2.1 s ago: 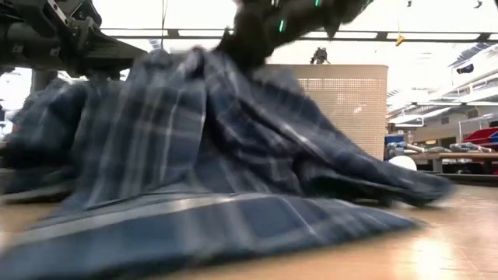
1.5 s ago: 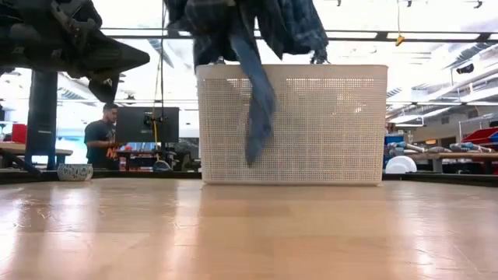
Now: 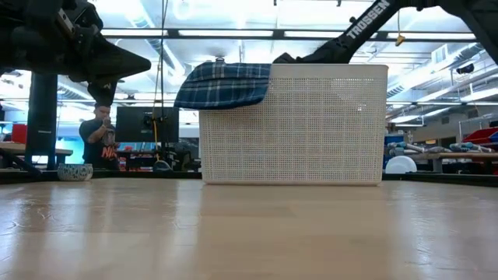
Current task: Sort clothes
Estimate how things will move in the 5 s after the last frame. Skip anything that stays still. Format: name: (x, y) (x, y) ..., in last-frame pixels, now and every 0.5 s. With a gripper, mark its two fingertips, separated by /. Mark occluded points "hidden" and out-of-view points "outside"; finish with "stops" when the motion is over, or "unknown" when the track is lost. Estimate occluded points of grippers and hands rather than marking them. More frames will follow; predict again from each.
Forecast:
blue plaid shirt: (261, 105) (271, 105) (274, 105) (280, 106) (288, 105) (289, 104) (293, 104) (297, 104) stops
white perforated laundry basket: (292, 124) (303, 124) (306, 124) (312, 124) (319, 123) (321, 123) (325, 122) (329, 122) stops
robot's right gripper: (255, 154)/(260, 155) (266, 71)/(272, 77) (243, 66)/(251, 68) (255, 156)/(260, 155) (252, 99)/(258, 102) (251, 47)/(257, 47) (259, 120)/(263, 118) (273, 145)/(277, 147) (280, 99)/(284, 103) (289, 74)/(293, 74) (280, 141)/(285, 142)

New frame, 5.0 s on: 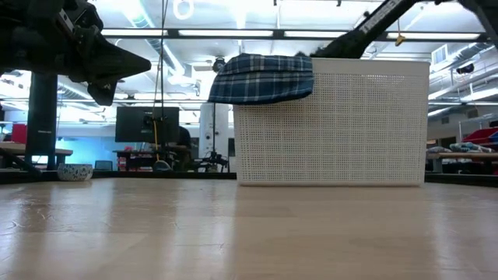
blue plaid shirt: (299, 104) (299, 104) (299, 104) (303, 105) (317, 107) (321, 107) (321, 108) (322, 108) (322, 107) (338, 106) hidden
white perforated laundry basket: (331, 122) (331, 122) (331, 122) (333, 123) (343, 124) stops
robot's right gripper: (279, 144)/(284, 145) (279, 118)/(283, 121) (274, 78)/(278, 82) (265, 147)/(267, 147) (280, 156)/(283, 153) (279, 92)/(282, 92) (283, 61)/(284, 66) (283, 57)/(282, 63) (283, 63)/(283, 63) (296, 57)/(296, 57) (308, 123)/(308, 123)

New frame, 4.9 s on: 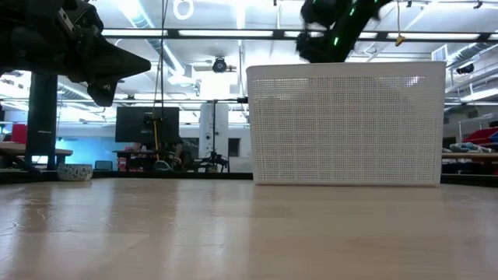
white perforated laundry basket: (346, 124) (346, 124) (346, 124) (347, 124) (352, 123) (358, 123) (360, 123) (348, 123) (336, 122) (318, 121) (299, 122)
robot's left gripper: (149, 64)/(149, 64) (149, 65)/(149, 65) (149, 67)/(149, 67) (149, 69)/(149, 69) (153, 90)/(153, 90) (137, 81)/(137, 81) (128, 78)/(128, 77) stops
robot's right gripper: (307, 106)/(307, 106) (297, 157)/(304, 158) (299, 93)/(306, 100) (332, 20)/(336, 35) (383, 32)/(381, 47) (414, 39)/(407, 57) (418, 9)/(408, 27) (450, 56)/(455, 66) (446, 93)/(451, 100) (407, 77)/(413, 84) (390, 103)/(394, 110)

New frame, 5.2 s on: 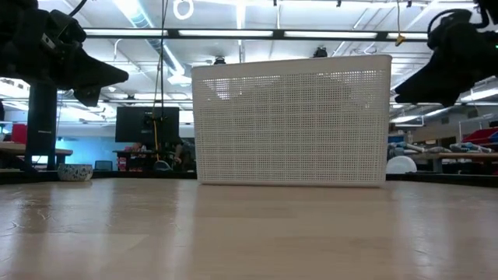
robot's left gripper: (127, 78)/(127, 77) (127, 76)/(127, 76) (125, 73)/(125, 73) (122, 73)/(122, 72) (120, 66)/(120, 65) (117, 62)/(116, 62) (118, 46)/(117, 46) stops
robot's right gripper: (395, 93)/(395, 102) (402, 93)/(399, 102) (407, 83)/(399, 93) (408, 82)/(399, 93) (409, 80)/(399, 91) (411, 71)/(399, 84) (411, 67)/(399, 81) (414, 63)/(396, 76) (385, 84)/(380, 92) stops

